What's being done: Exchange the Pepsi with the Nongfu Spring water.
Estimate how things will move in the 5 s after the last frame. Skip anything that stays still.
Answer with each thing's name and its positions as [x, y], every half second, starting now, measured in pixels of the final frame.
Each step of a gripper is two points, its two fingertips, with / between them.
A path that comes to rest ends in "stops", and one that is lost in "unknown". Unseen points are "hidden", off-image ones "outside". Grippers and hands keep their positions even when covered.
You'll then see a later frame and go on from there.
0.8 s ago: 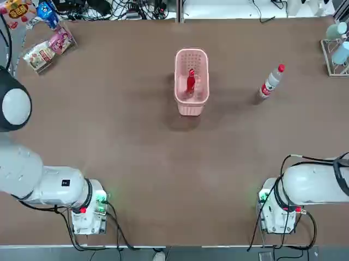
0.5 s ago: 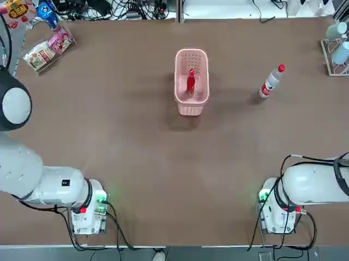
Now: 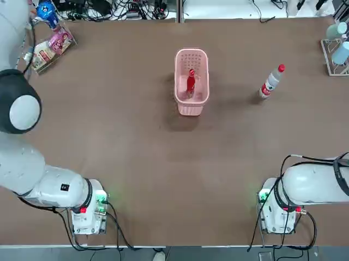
small red cola bottle: [191, 83] [191, 83] [191, 83] [191, 83] [191, 83] [191, 83] [191, 83] [191, 83] [190, 81] [189, 77] [181, 67]
clear water bottle with red cap: [271, 83] [271, 83] [271, 83] [271, 83] [271, 83] [271, 83] [271, 83] [271, 83] [271, 81] [271, 77] [267, 73]
left gripper: outside outside [168, 63]/[186, 61] [181, 76]/[196, 74] [182, 76]/[197, 74] [184, 76]/[197, 74] [186, 76]/[196, 74] [187, 75]/[195, 74] [187, 73]/[194, 72] [186, 68]/[193, 67] [178, 57]/[185, 56]
right gripper: [298, 9]/[317, 10] [287, 34]/[304, 35] [279, 55]/[294, 56] [276, 67]/[290, 69] [275, 69]/[288, 70] [274, 70]/[286, 72] [275, 72]/[284, 73] [276, 72]/[283, 73] [276, 70]/[283, 71] [276, 65]/[283, 66] [272, 59]/[279, 61]

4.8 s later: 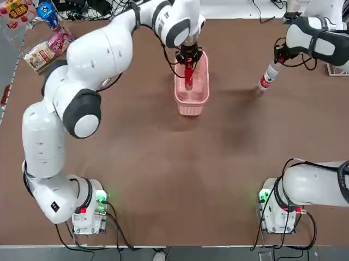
small red cola bottle: [189, 74] [170, 57] [152, 41] [126, 51] [111, 68] [110, 79] stops
clear water bottle with red cap: [270, 75] [262, 70] [253, 64] [234, 64] [213, 63] [196, 73] [191, 83] [190, 89] stops
left gripper: [186, 65]/[193, 64] [166, 45]/[173, 44] [146, 24]/[154, 23] [119, 38]/[127, 36] [104, 58]/[112, 56] [102, 70]/[109, 69] [102, 73]/[112, 71] [96, 64]/[112, 62] [87, 45]/[106, 43] [79, 29]/[99, 27] [74, 21]/[93, 18]
right gripper: [275, 62]/[282, 64] [266, 56]/[273, 57] [257, 49]/[264, 51] [237, 47]/[245, 48] [215, 46]/[224, 47] [195, 58]/[203, 59] [188, 71]/[196, 72] [186, 78]/[194, 79] [185, 77]/[197, 78] [184, 71]/[200, 72] [201, 52]/[218, 52]

